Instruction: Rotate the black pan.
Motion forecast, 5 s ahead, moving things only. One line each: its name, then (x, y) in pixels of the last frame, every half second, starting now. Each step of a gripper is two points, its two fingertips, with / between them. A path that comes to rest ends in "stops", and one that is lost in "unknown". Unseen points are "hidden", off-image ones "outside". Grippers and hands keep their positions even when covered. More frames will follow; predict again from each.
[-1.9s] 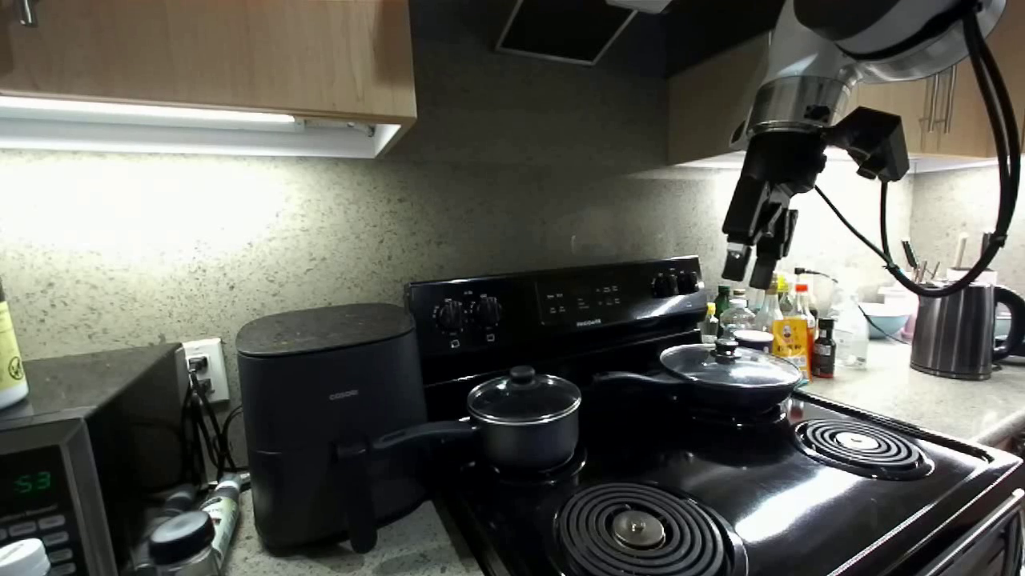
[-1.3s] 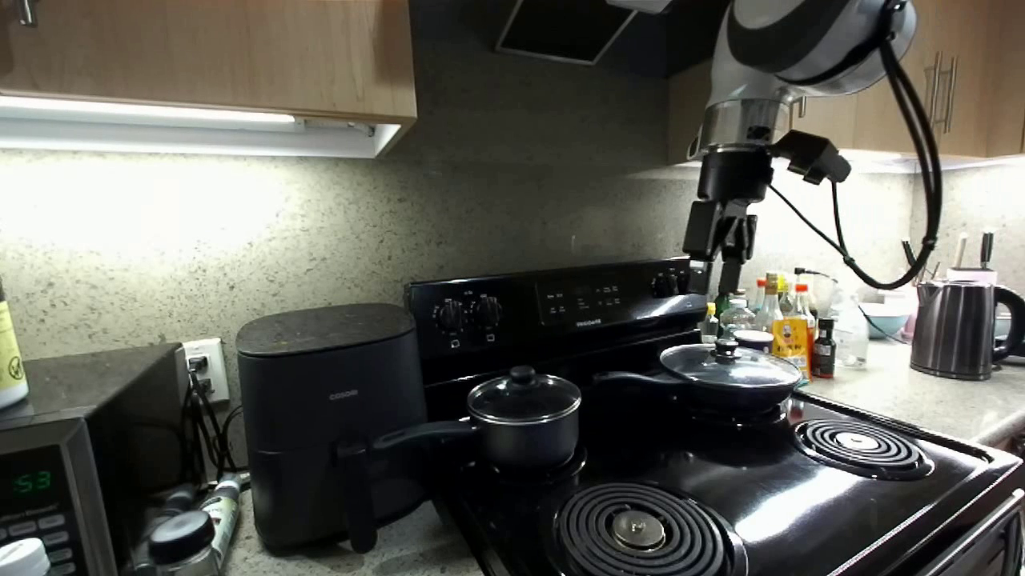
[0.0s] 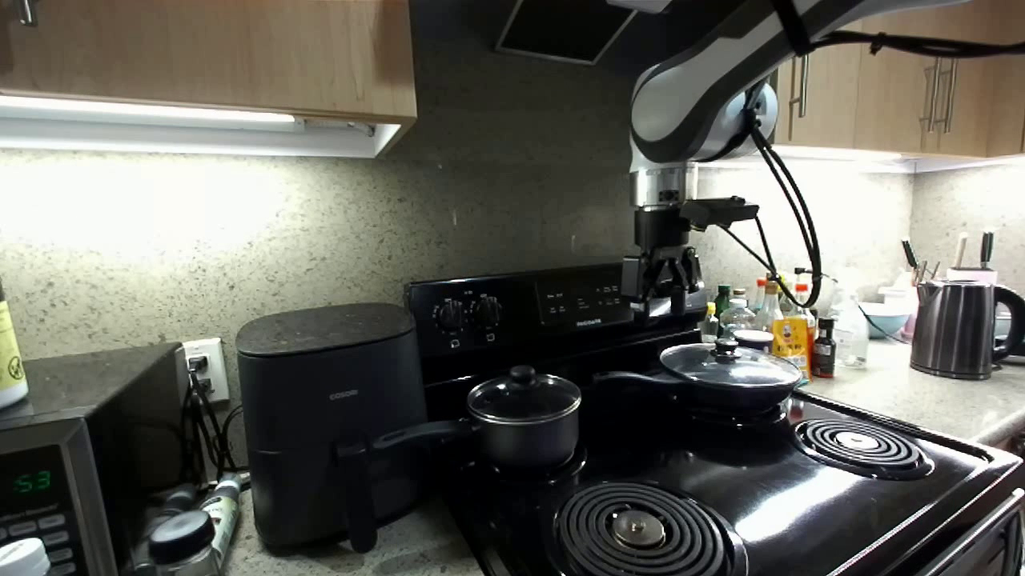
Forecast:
gripper: (677, 314)/(643, 326) (663, 330)/(635, 345) (655, 332)/(632, 348) (626, 351)/(620, 366) (619, 357)/(617, 371) (618, 361)/(624, 375) (612, 373)/(618, 381) (614, 373)/(619, 379) (615, 373)/(622, 379) (623, 365)/(636, 373) (618, 358)/(632, 369)

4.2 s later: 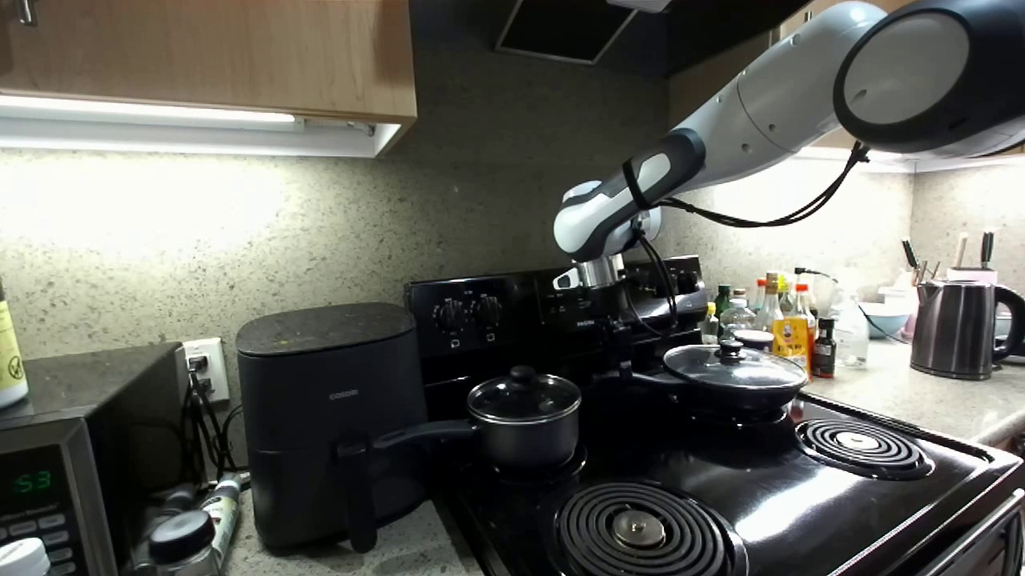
gripper: (617, 371)/(626, 379) (626, 361)/(640, 369) (612, 361)/(626, 373) (612, 371)/(627, 381) (614, 383)/(631, 391) (628, 373)/(645, 382) (633, 369)/(651, 377) (617, 385)/(635, 395) (619, 390)/(636, 400) (630, 391)/(645, 400) (628, 402)/(645, 411)

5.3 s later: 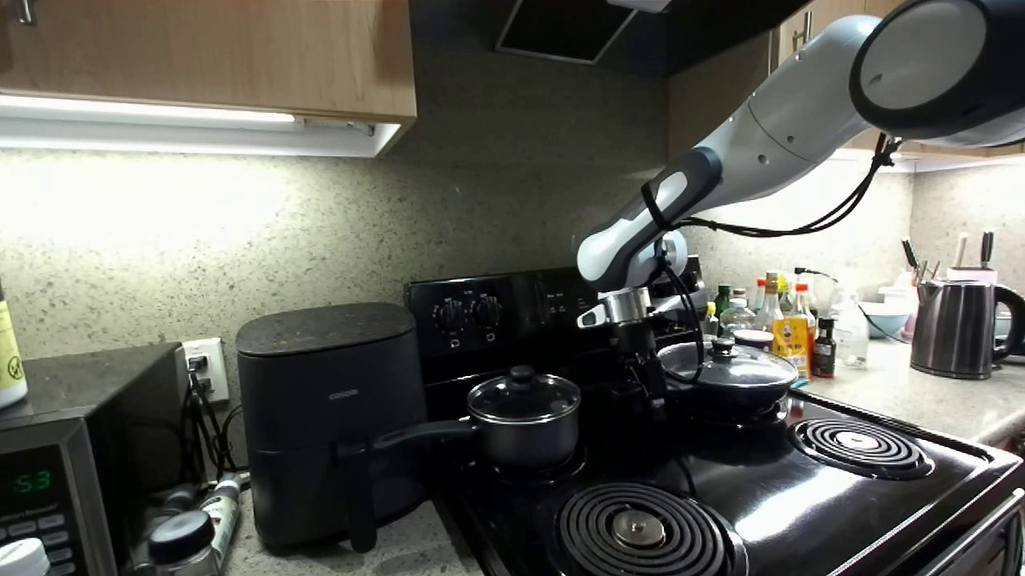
black frying pan with glass lid: (721, 378) (725, 380) (737, 382) (756, 386) stops
gripper: (639, 412)/(658, 421) (681, 414)/(706, 422) (728, 418)/(765, 423) (748, 419)/(787, 424) (692, 400)/(730, 407) (652, 379)/(687, 388) (641, 371)/(673, 383) (645, 398)/(676, 409) (659, 400)/(690, 410) (682, 402)/(716, 411) (716, 413)/(753, 421)

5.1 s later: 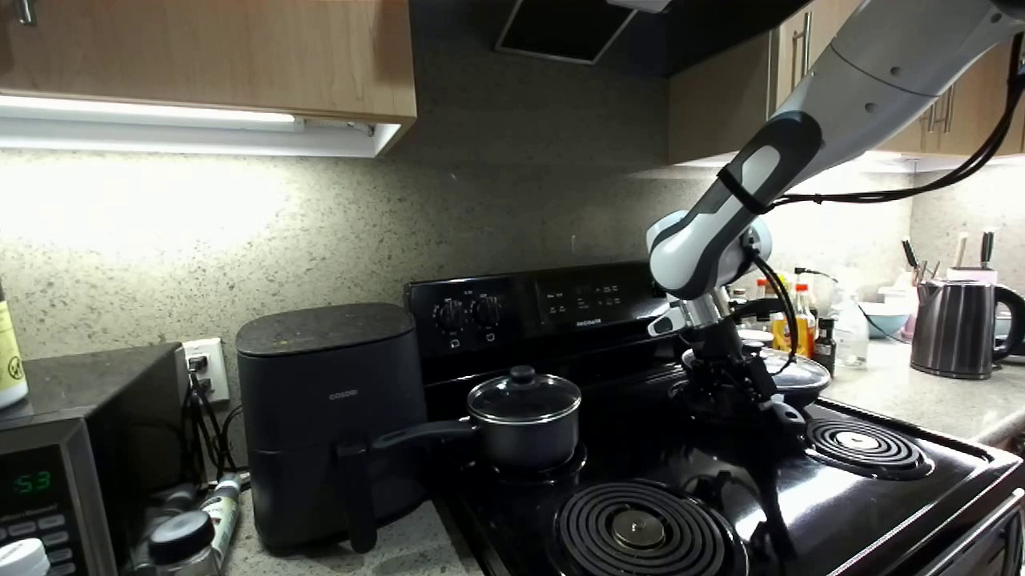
gripper: (729, 416)/(767, 424) (765, 421)/(805, 428) (765, 412)/(804, 420) (752, 412)/(786, 421) (733, 396)/(748, 411) (786, 387)/(785, 402) (793, 393)/(783, 405) (808, 404)/(773, 410) (827, 405)/(774, 405) (818, 434)/(775, 432) (798, 451)/(780, 451)

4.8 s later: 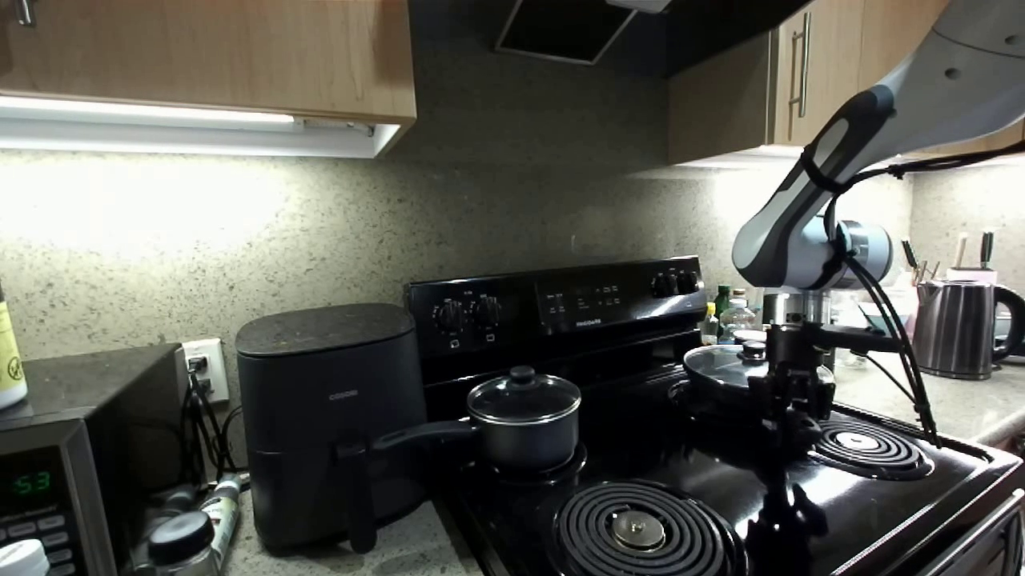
black frying pan with glass lid: (761, 387) (741, 388) (722, 388) (706, 390) (699, 389) (698, 389) (701, 387) (705, 386) (709, 384) (718, 382) (728, 379)
gripper: (803, 446)/(776, 446) (798, 453)/(795, 453) (793, 445)/(790, 446) (803, 456)/(802, 458) (835, 445)/(832, 446) (830, 432)/(827, 432) (826, 429)/(822, 428) (833, 431)/(820, 427) (829, 426)/(829, 426) (839, 427)/(839, 427) (850, 426)/(850, 426)

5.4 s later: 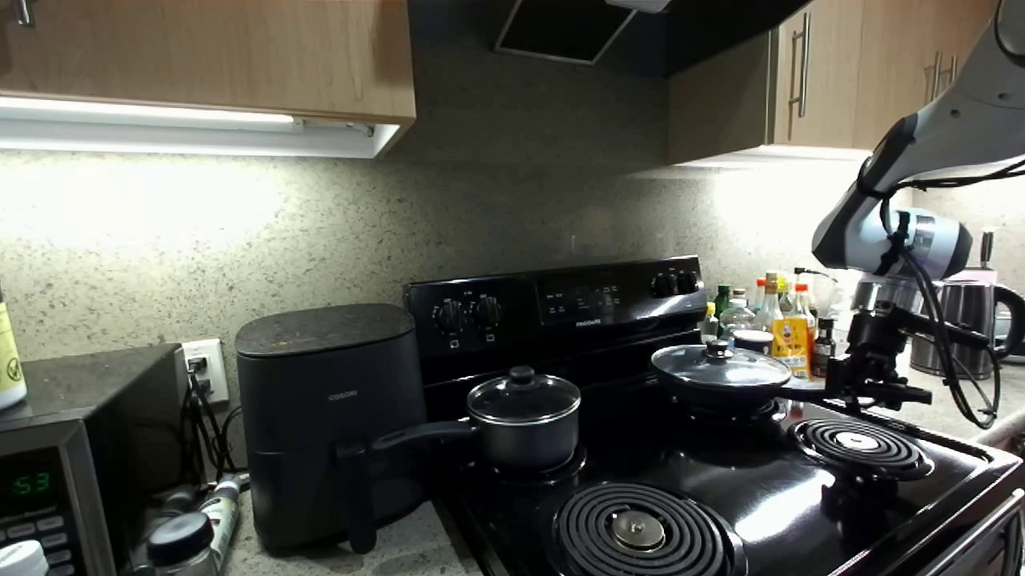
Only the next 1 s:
gripper: (856, 423)/(853, 422) (860, 419)/(835, 412) (856, 393)/(814, 386)

